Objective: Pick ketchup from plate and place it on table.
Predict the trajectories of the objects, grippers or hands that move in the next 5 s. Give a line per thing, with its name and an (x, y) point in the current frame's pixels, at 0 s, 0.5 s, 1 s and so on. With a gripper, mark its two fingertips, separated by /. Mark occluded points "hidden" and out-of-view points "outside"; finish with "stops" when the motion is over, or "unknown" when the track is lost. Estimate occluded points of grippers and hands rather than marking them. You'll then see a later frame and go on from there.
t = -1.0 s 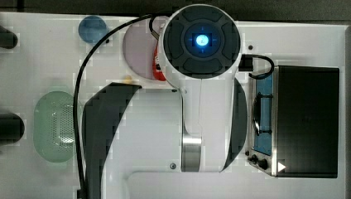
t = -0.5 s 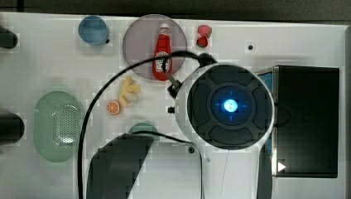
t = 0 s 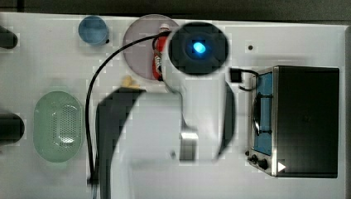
red ketchup bottle: (162, 54) hidden hidden hidden hidden hidden hidden hidden hidden (190, 50) (193, 80)
gripper: (198, 104)/(172, 80) (180, 96)/(156, 81) (182, 78)/(157, 70) (184, 56)/(160, 53) (172, 58)/(150, 57) (169, 56)/(147, 55) (168, 54)/(153, 53) (168, 50)/(153, 49) (172, 42)/(154, 40) (196, 49)/(173, 43) (202, 97)/(182, 91)

